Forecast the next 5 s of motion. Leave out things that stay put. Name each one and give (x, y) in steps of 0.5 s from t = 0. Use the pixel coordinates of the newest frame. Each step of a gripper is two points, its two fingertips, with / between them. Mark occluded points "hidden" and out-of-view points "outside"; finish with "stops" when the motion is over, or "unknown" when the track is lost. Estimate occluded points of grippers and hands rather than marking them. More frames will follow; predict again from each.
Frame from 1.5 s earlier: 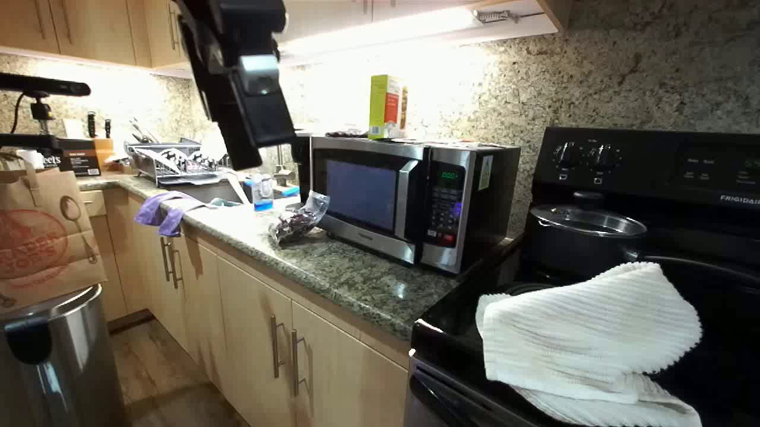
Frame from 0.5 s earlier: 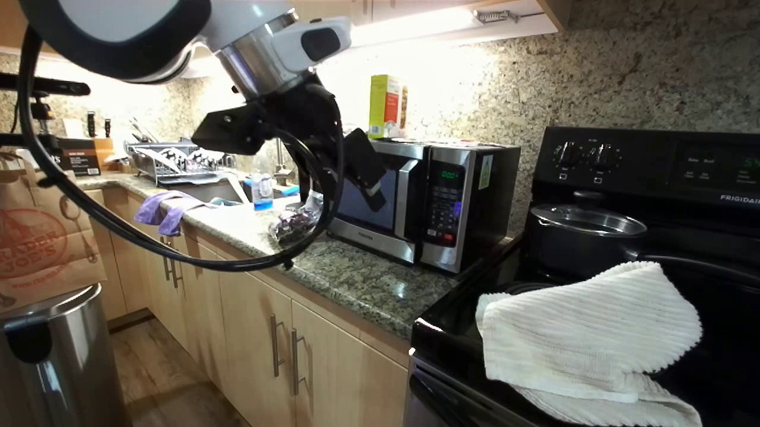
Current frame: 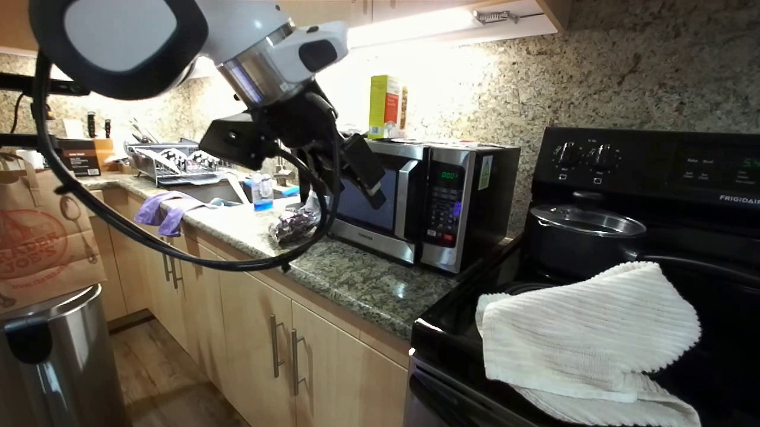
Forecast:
gripper: (378, 206)/(341, 194) (352, 174)/(320, 167) (354, 158)/(321, 154) (361, 151)/(326, 152) (369, 160)/(334, 160) (378, 144)/(343, 143) (391, 134)/(354, 134) (390, 136)/(354, 136) (392, 145)/(357, 139) (413, 185)/(378, 175) (425, 184)/(391, 183)

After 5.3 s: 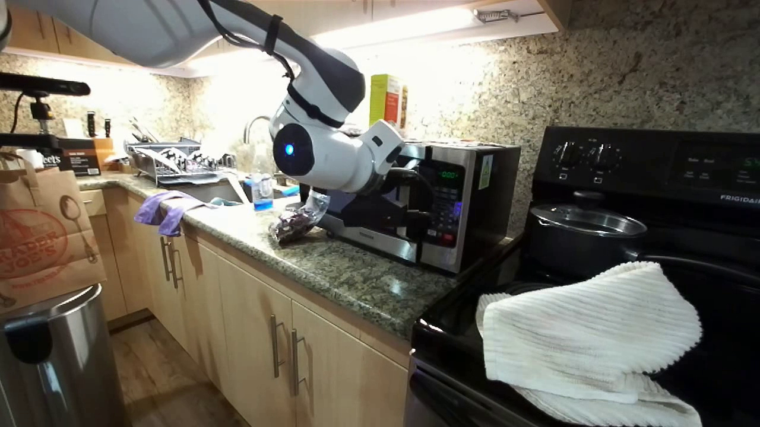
gripper: (428, 183)/(394, 185) (430, 185)/(396, 187) (436, 185)/(402, 186) (448, 175)/(413, 179) (451, 172)/(415, 179) (454, 170)/(418, 179) (454, 171)/(419, 180) (447, 170)/(412, 181) (425, 176)/(389, 182) (423, 181)/(387, 182) (400, 226)/(366, 222)

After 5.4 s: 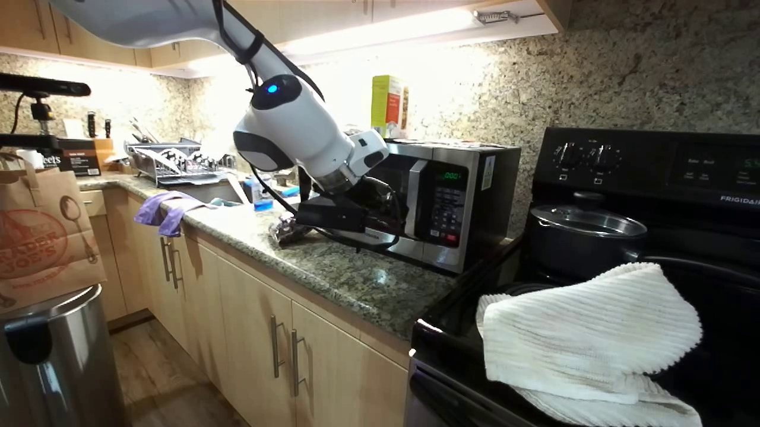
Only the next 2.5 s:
gripper: (401, 226)/(367, 222) (385, 256)/(351, 251) (370, 287)/(335, 282) (372, 288)/(338, 284) (366, 228)/(332, 232) (341, 185)/(303, 191)

